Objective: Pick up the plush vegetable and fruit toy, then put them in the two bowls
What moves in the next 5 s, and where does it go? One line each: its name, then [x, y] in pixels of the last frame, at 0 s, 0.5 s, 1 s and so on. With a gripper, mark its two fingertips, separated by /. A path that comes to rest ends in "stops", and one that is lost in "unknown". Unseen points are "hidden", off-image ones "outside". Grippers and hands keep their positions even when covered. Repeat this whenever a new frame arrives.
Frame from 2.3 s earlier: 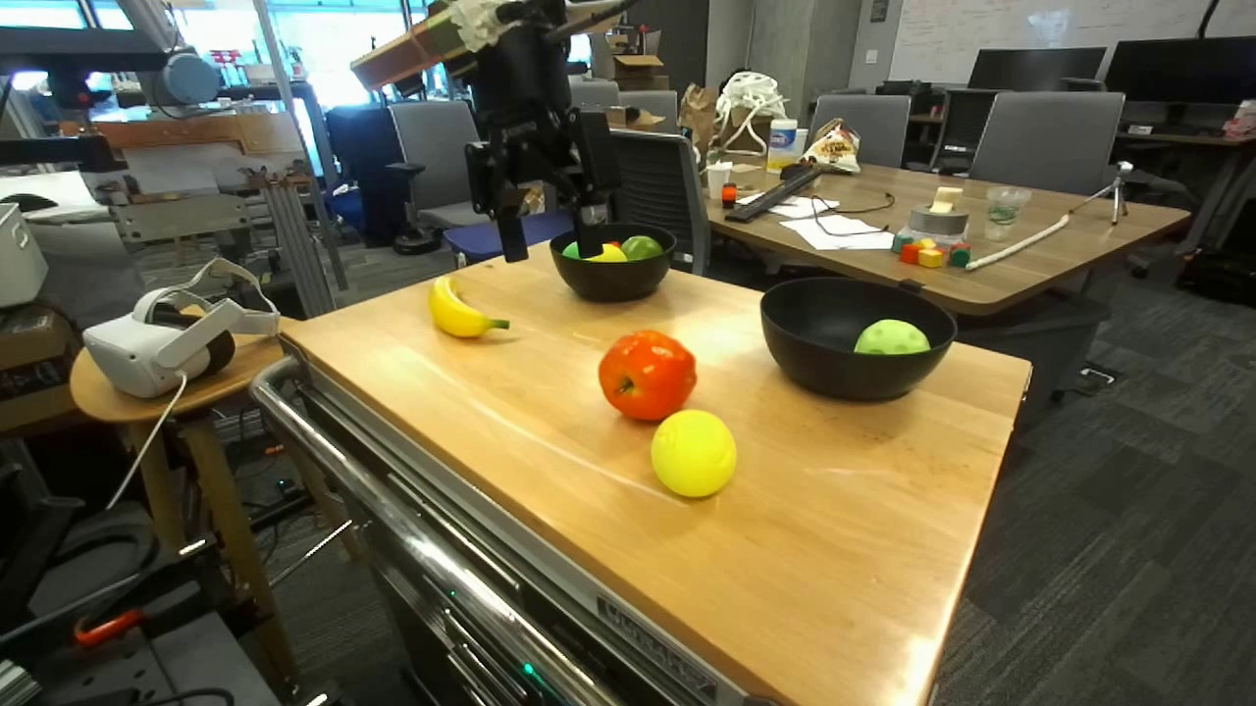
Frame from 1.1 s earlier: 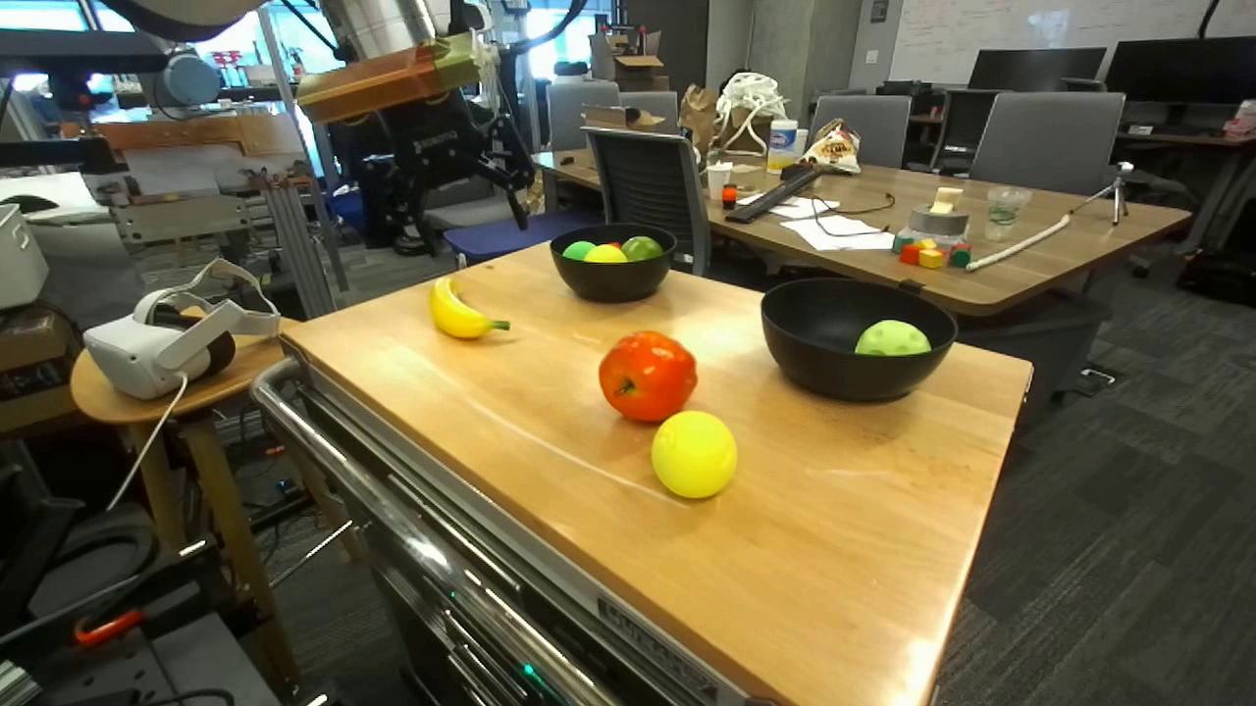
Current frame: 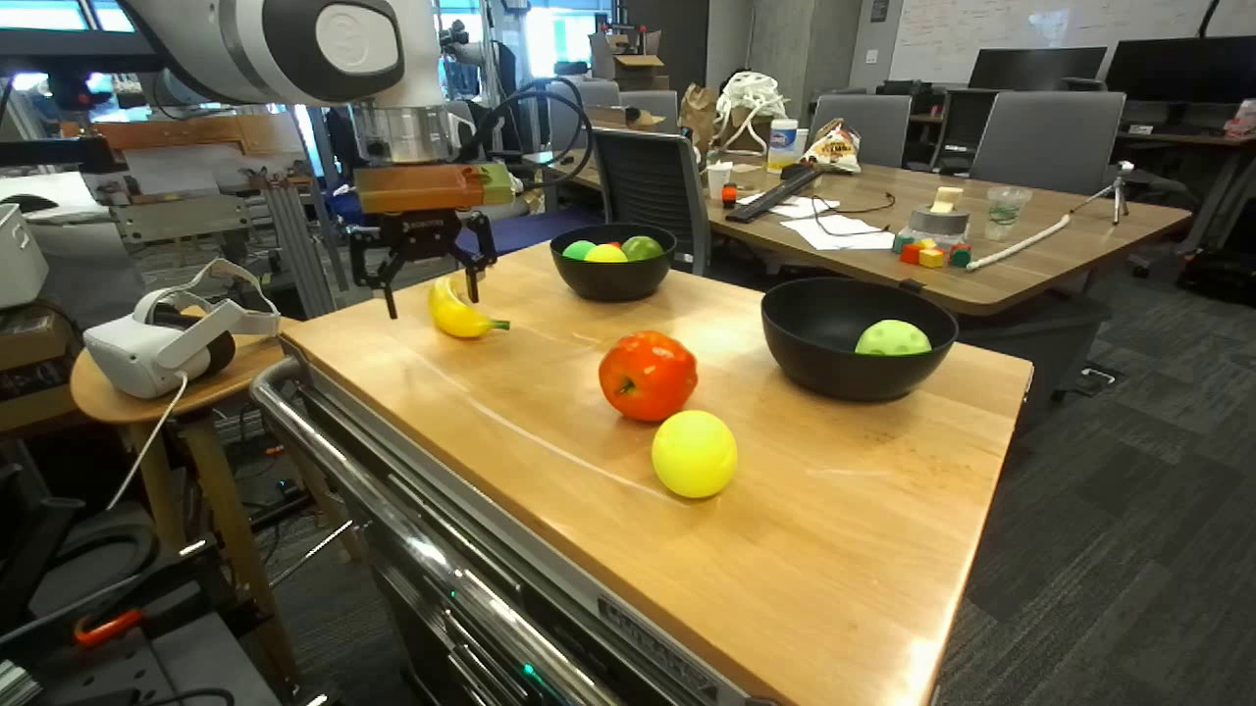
yellow toy banana: [459, 312] [451, 311] [483, 271] [576, 237] [670, 202] [763, 174] [839, 226] [860, 239] [861, 239] [861, 239] [874, 262]
gripper: [472, 301]/[397, 317] [456, 312]/[416, 320] [489, 272]/[458, 282] [574, 142]/[542, 161] [672, 172]/[636, 191] [767, 183]/[732, 202] [843, 240]/[813, 256] [859, 285]/[841, 301] [837, 283]/[826, 298] [844, 254]/[834, 269] [858, 271]/[848, 284]

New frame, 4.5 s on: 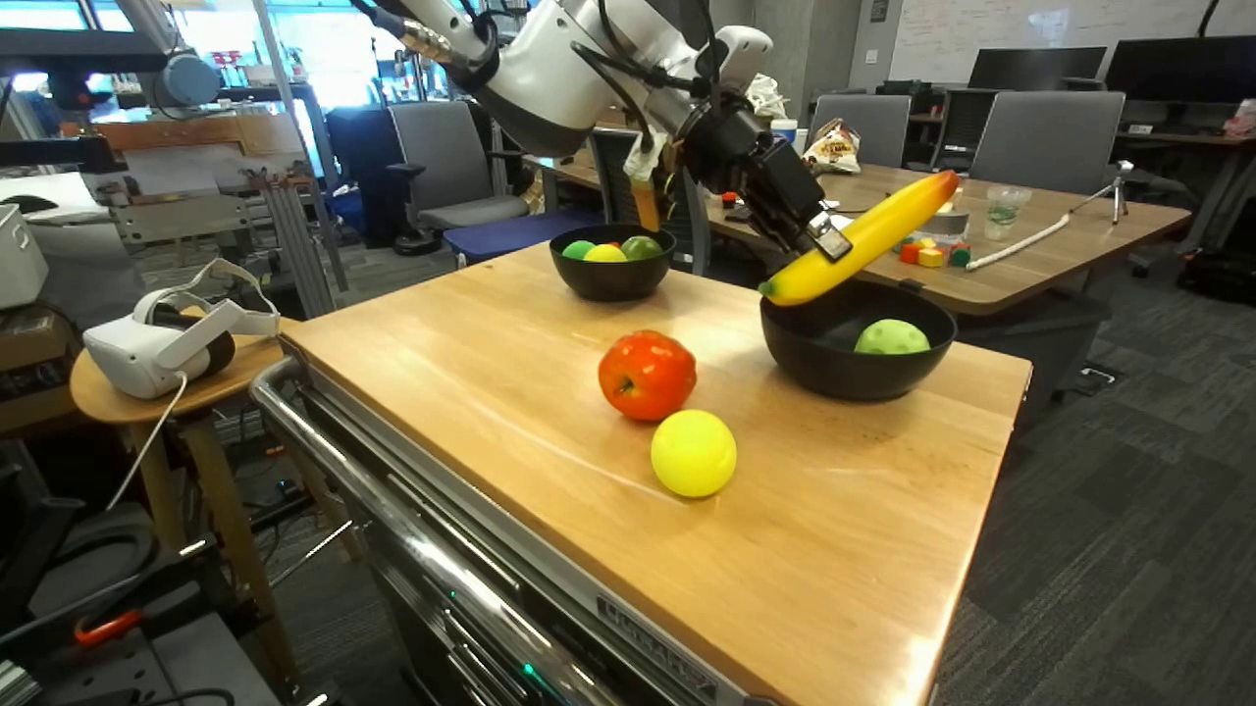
yellow toy banana: [861, 239] [874, 263] [868, 285] [861, 302] stops
gripper: [845, 254]/[835, 269] [859, 271]/[848, 285] [842, 246]/[820, 277] [751, 144]/[723, 169] [697, 128]/[669, 146] [615, 144]/[596, 146] [571, 141]/[556, 133] [545, 200]/[529, 210] [457, 199]/[428, 216] [501, 179]/[477, 170] [563, 191]/[537, 168]

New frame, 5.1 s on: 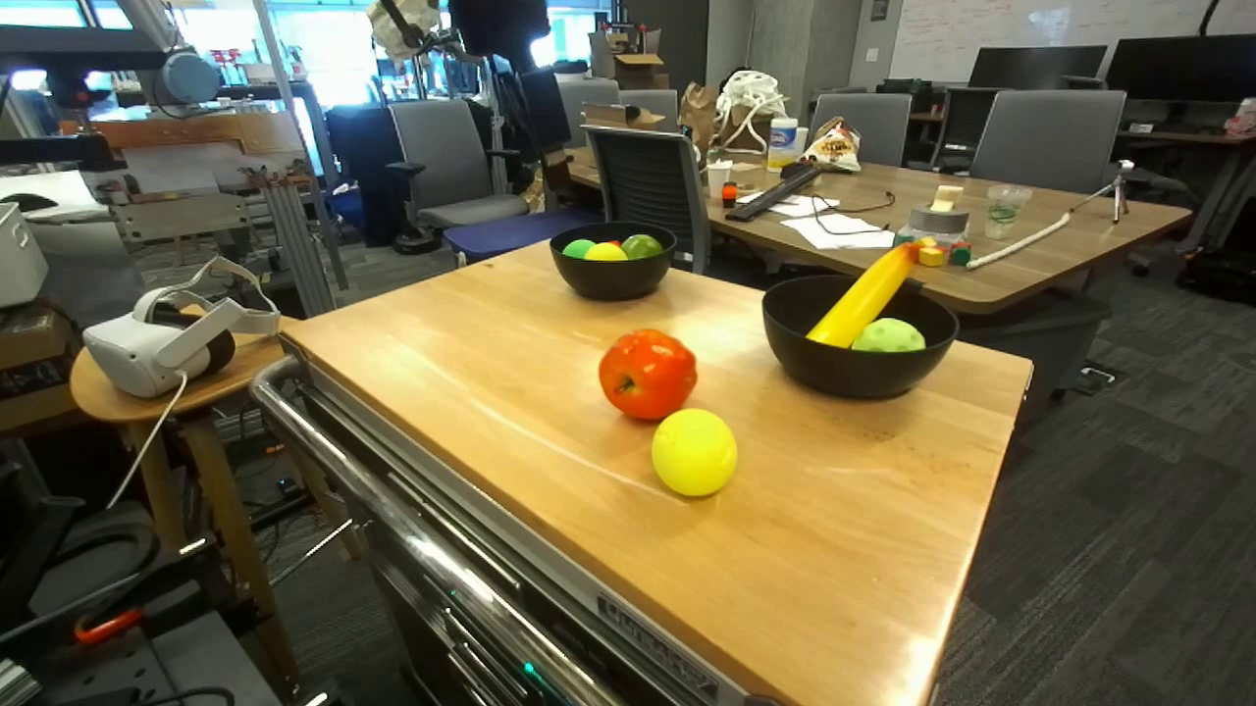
red toy tomato: [648, 375] [648, 375] [648, 375] [642, 370] [636, 366] [632, 365] [657, 297] [719, 187] [787, 194] [807, 268] [818, 297]
gripper: [562, 190]/[536, 166] [575, 219]/[527, 192] [635, 267]/[573, 237] [669, 320]/[599, 297] [671, 358]/[603, 330] [664, 389]/[599, 358] [672, 367]/[617, 340] [763, 148]/[695, 142] [817, 219]/[754, 197] [837, 300]/[778, 268] [840, 320]/[775, 280]

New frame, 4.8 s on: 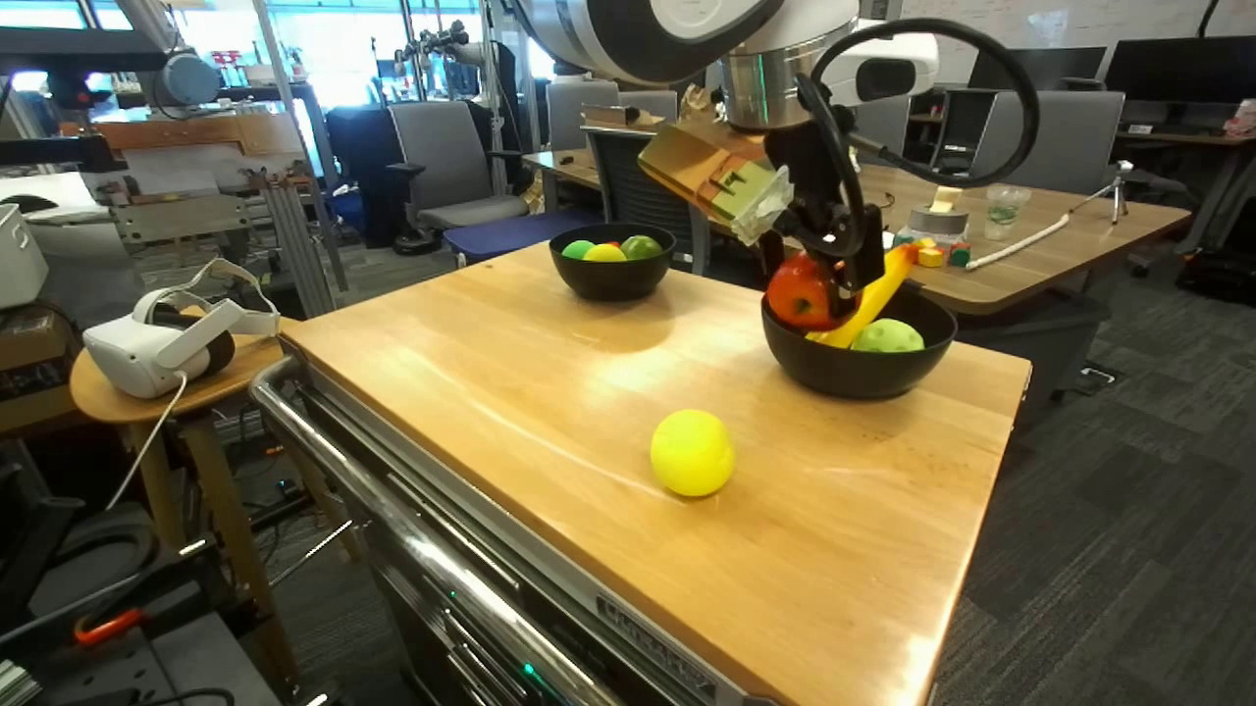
red toy tomato: [810, 290] [829, 307] stops
round yellow toy fruit: [693, 453] [693, 453] [693, 453] [693, 453] [693, 453] [693, 453] [706, 383] [699, 239] [653, 155] [635, 190] [646, 213]
gripper: [841, 315]/[776, 276] [837, 312]/[773, 274] [768, 277]/[701, 251] [638, 339]/[597, 290] [716, 397]/[664, 344] [735, 469]/[684, 409] [737, 459]/[707, 426] [739, 198]/[706, 199] [679, 155]/[653, 154] [656, 191]/[633, 191] [673, 215]/[648, 217]

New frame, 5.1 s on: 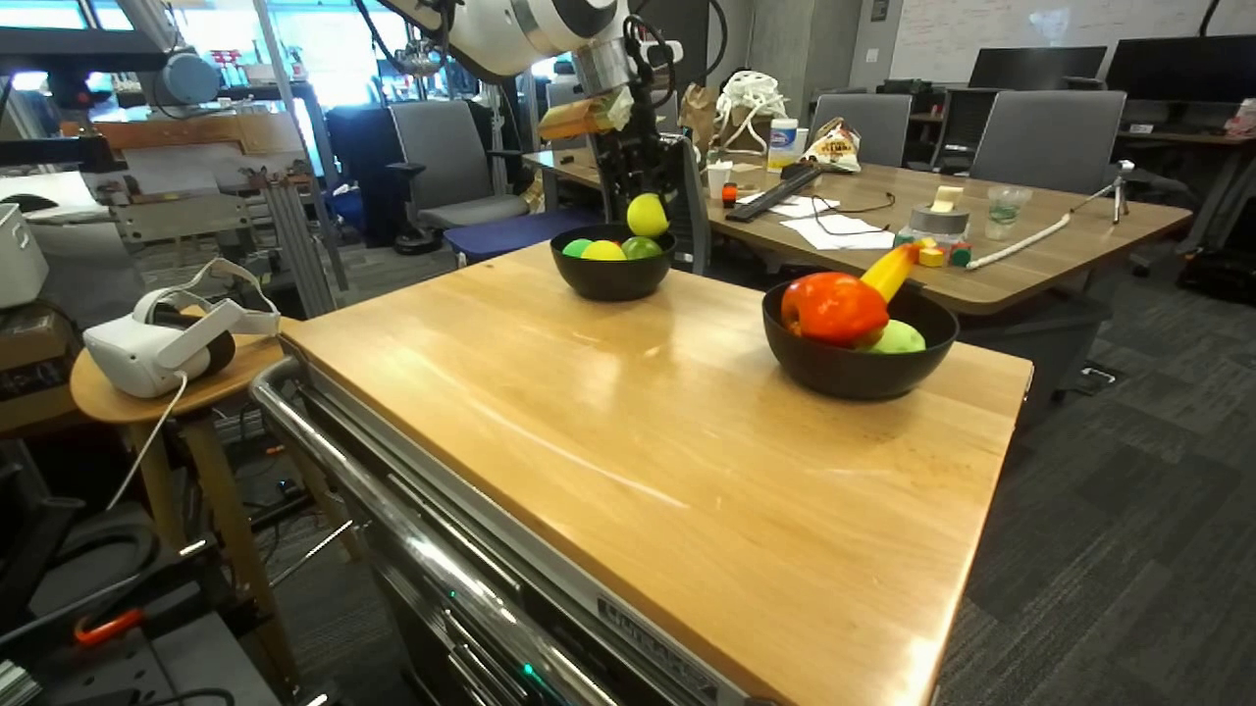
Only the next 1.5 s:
gripper: [673, 220]/[648, 222] [677, 205]/[634, 212] [666, 78]/[617, 93] [658, 69]/[610, 83]

